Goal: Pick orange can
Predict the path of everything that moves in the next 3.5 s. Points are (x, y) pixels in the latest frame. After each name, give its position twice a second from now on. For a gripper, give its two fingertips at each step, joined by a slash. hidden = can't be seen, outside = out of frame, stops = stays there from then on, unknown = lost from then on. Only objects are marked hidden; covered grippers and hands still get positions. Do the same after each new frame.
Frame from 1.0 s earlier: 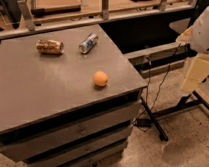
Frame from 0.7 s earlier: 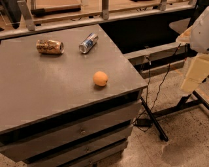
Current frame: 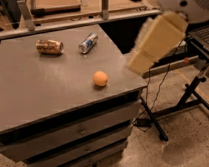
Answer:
robot gripper with yellow fingers: (130, 73)/(142, 2) (127, 75)/(138, 0) (138, 82)/(147, 0) (142, 81)/(154, 3) (147, 70)/(160, 13) (139, 75)/(152, 27) (125, 71)/(135, 34) (105, 66)/(116, 31)

